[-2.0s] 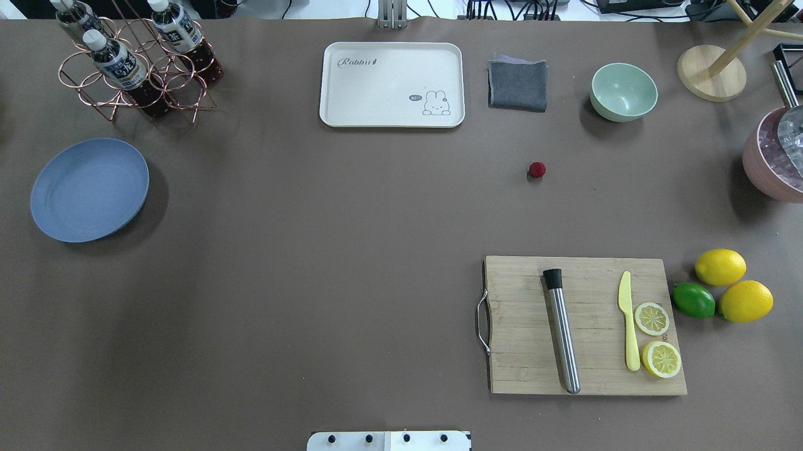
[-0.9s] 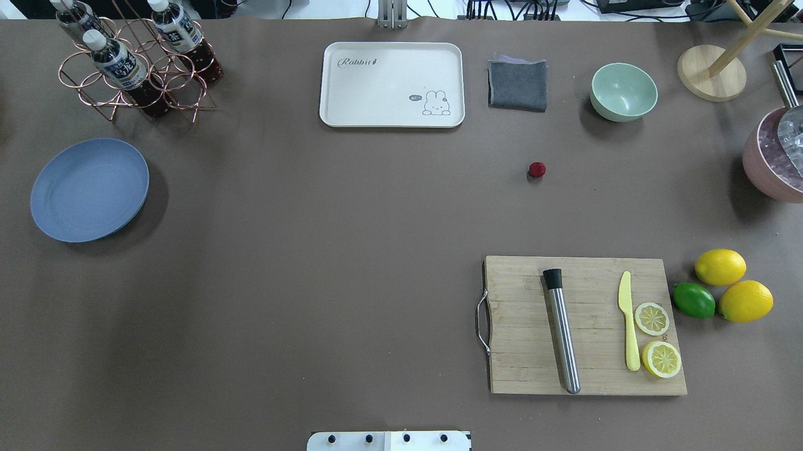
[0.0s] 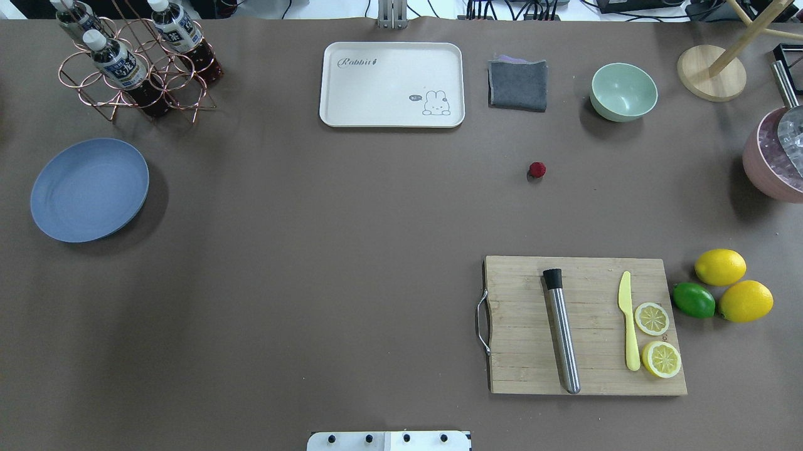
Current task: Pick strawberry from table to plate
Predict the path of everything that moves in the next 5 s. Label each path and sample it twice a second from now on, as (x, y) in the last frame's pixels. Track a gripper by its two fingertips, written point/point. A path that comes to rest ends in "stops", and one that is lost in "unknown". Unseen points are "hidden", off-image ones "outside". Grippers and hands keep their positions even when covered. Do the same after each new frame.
robot's left gripper: outside outside outside outside outside outside outside outside outside outside outside/(36, 158)
robot's right gripper: outside outside outside outside outside outside outside outside outside outside (757, 127)/outside

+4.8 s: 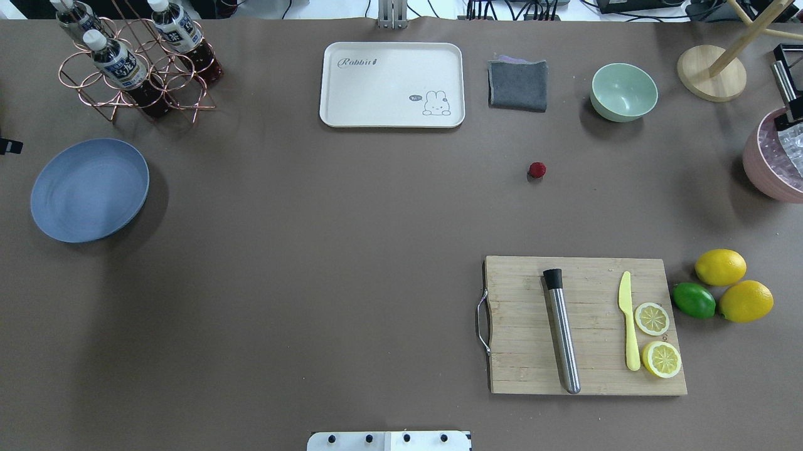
blue plate: (90, 190) (90, 190) (90, 190) (92, 190) (96, 190) (112, 185) (126, 181) (148, 170) (226, 181) (325, 212) (386, 240)
robot's left gripper: outside/(17, 147) (15, 161)/(53, 171) (23, 173)/(59, 177) (41, 177)/(50, 178) (43, 177)/(50, 177) (55, 177)/(56, 177) (69, 172)/(70, 171) (86, 165)/(87, 164) (162, 179)/(163, 179) (272, 211)/(272, 210) (326, 244)/(327, 244)
robot's right gripper: (778, 126)/outside (732, 131)/(778, 132) (728, 131)/(774, 133) (728, 130)/(774, 132) (729, 131)/(776, 132) (731, 130)/(777, 132) (730, 130)/(777, 132) (730, 129)/(776, 131) (724, 124)/(771, 126) (718, 125)/(764, 126) (716, 125)/(763, 126)

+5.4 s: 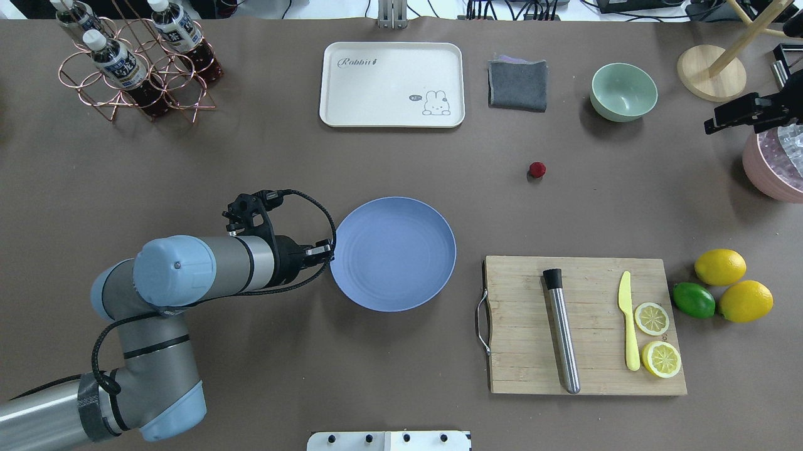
red strawberry: (537, 170) (537, 170) (537, 170) (537, 170) (537, 170) (537, 170) (535, 168) (524, 155) (498, 155) hidden hidden
robot's left gripper: (329, 254)/(329, 253) (316, 254)/(338, 247) (260, 206)/(301, 195) (187, 164)/(233, 167) (140, 149)/(188, 156) (130, 143)/(178, 150) (127, 146)/(174, 152) (125, 147)/(172, 153) (113, 144)/(161, 148) (72, 129)/(121, 136) (35, 118)/(86, 127)
robot's right gripper: (707, 128)/(753, 128) (662, 134)/(706, 131) (579, 138)/(623, 136) (546, 154)/(590, 152) (534, 162)/(576, 159) (523, 170)/(563, 166) (526, 169)/(543, 167) (517, 149)/(531, 148) (490, 155)/(505, 154) (428, 201)/(445, 200) (393, 254)/(410, 252)

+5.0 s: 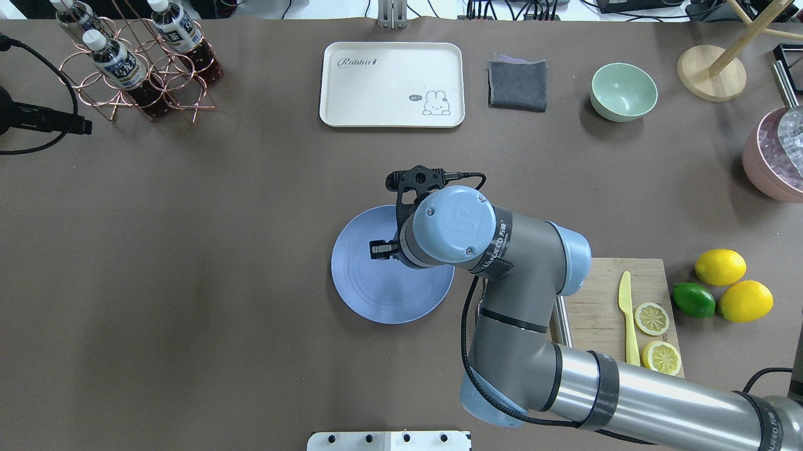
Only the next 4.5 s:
robot's left gripper: (36, 119)/(87, 128) (27, 117)/(78, 128) (27, 118)/(78, 129) (28, 116)/(79, 127) (27, 117)/(78, 127) (14, 110)/(66, 124) outside/(19, 120) outside outside outside
robot's right gripper: (394, 252)/(411, 250) (390, 265)/(406, 263) (383, 263)/(399, 261) (383, 261)/(400, 259) (368, 255)/(410, 251) (394, 237)/(446, 236) (529, 180)/(583, 173) (725, 151)/(779, 137) outside outside

